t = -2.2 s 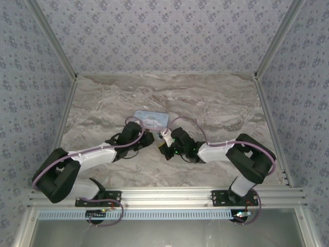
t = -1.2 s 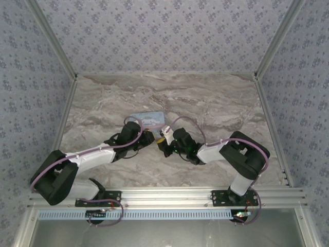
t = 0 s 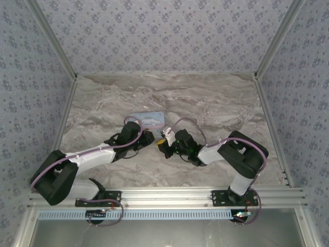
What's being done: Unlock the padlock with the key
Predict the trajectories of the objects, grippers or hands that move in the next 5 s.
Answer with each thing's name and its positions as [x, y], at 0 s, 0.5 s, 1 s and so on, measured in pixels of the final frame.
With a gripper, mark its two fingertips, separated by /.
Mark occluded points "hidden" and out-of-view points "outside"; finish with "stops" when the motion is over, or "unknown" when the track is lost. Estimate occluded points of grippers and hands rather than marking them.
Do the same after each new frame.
robot's right gripper: [158, 144]/[158, 144] [158, 144]/[158, 144] [157, 142]/[157, 141] [156, 142]/[157, 142] [157, 141]/[157, 141] [157, 141]/[157, 141] [158, 140]/[158, 140] [158, 138]/[158, 138] [158, 137]/[158, 137] [158, 137]/[159, 137] [160, 140]/[160, 140]

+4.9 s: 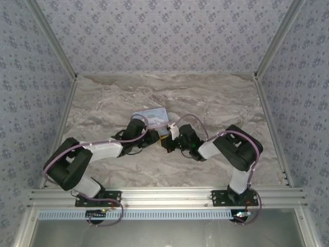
robot's left gripper: [156, 138]/[159, 136] [152, 141]/[159, 137] [145, 144]/[150, 139] [147, 142]/[151, 138] [150, 141]/[153, 138] [153, 140]/[155, 137] [155, 138]/[156, 135] stops
robot's right gripper: [159, 140]/[160, 140] [160, 142]/[160, 142] [158, 143]/[158, 143] [157, 143]/[157, 143] [157, 143]/[157, 143] [156, 143]/[156, 143] [156, 142]/[157, 142] [157, 140]/[161, 142] [162, 144]/[171, 138] [163, 158]/[167, 145] [161, 147]/[164, 139]

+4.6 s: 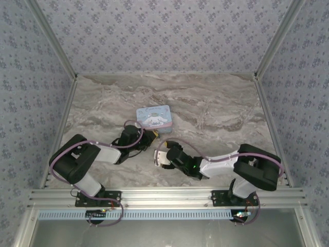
light blue cartoon tin box: [154, 120] [155, 120] [155, 120] [155, 120] [154, 119] [155, 118] [157, 119] [160, 120] stops
small teal padlock: [157, 135] [158, 135] [158, 135] [158, 135] hidden [159, 134] [163, 134] [169, 134] stops
small silver key: [159, 139] [160, 139] hidden hidden hidden hidden hidden [170, 139] [171, 139] [168, 140] [168, 140]
robot's left gripper: [156, 136]/[157, 135] [156, 136]/[157, 135] [157, 136]/[157, 136] [157, 136]/[157, 135] [156, 135]/[157, 134] [157, 134]/[158, 133] [156, 135]/[158, 132] [146, 132]/[150, 128] [138, 134]/[143, 129] [134, 137]/[143, 129] [137, 135]/[148, 125]
robot's right gripper: [163, 157]/[166, 144] [161, 145]/[164, 138] [159, 142]/[161, 138] [159, 140]/[160, 138] [160, 138]/[160, 138] [161, 137]/[161, 137] [165, 139]/[165, 139] [170, 140]/[170, 140] [172, 142]/[175, 143] [178, 136]/[186, 138] [172, 130]/[182, 131]

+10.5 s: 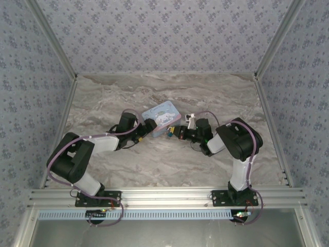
small teal padlock: [170, 133] [174, 132] [180, 132] [188, 140] [192, 158] [188, 161] [185, 159] stops
small silver key: [169, 137] [172, 136] [179, 137] [187, 146] [191, 164] [188, 166] [185, 164] stops
robot's left gripper: [144, 135]/[155, 126] [144, 135]/[155, 126] [142, 136]/[153, 126] [126, 135]/[138, 127] [121, 137]/[134, 128] [120, 138]/[133, 128] [120, 138]/[133, 129] [119, 139]/[133, 130] [110, 130]/[126, 122] [99, 116]/[119, 112] [94, 122]/[114, 120]
robot's right gripper: [172, 129]/[172, 129] [176, 126]/[177, 126] [182, 126]/[182, 126] [191, 137]/[191, 137] [192, 154]/[192, 154] [184, 157]/[184, 156] [182, 155]/[183, 155] [183, 148]/[187, 147] [197, 126]/[209, 124] [215, 121]/[233, 121] [223, 130]/[241, 132]

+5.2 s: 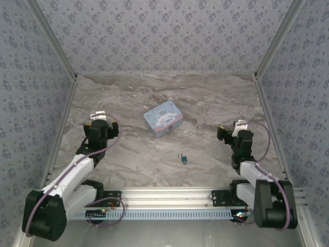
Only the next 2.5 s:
robot's left gripper: [92, 124]/[112, 122] [95, 125]/[114, 124] [98, 123]/[116, 123] [97, 120]/[115, 121] [98, 122]/[115, 123] [92, 117]/[109, 115]
robot's right gripper: [222, 127]/[240, 129] [219, 123]/[236, 123] [219, 116]/[236, 117] stops

